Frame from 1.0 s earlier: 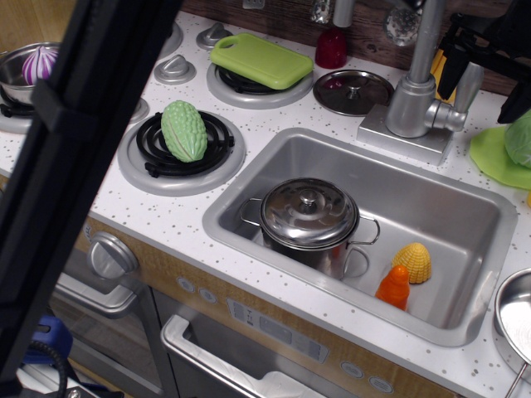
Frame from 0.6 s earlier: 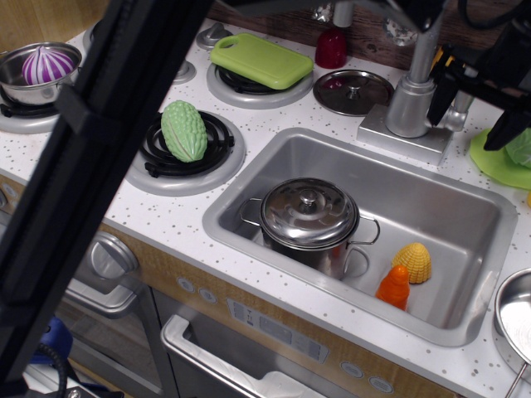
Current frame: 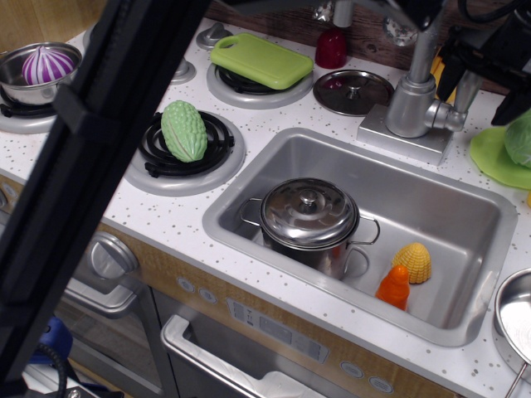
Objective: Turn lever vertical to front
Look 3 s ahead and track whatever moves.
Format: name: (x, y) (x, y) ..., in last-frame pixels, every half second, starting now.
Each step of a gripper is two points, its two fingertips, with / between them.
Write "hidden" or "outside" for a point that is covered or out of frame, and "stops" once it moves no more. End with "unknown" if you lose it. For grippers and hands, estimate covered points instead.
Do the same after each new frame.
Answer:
gray faucet lever: (463, 97) (463, 96) (463, 97) (461, 102) (459, 106) (452, 126) (450, 131)
black gripper: (442, 99)/(496, 124) (442, 72)/(492, 95) (451, 81)/(486, 98) (445, 103)/(478, 115) (438, 124)/(470, 133) (434, 141)/(465, 149) (431, 148)/(463, 154)

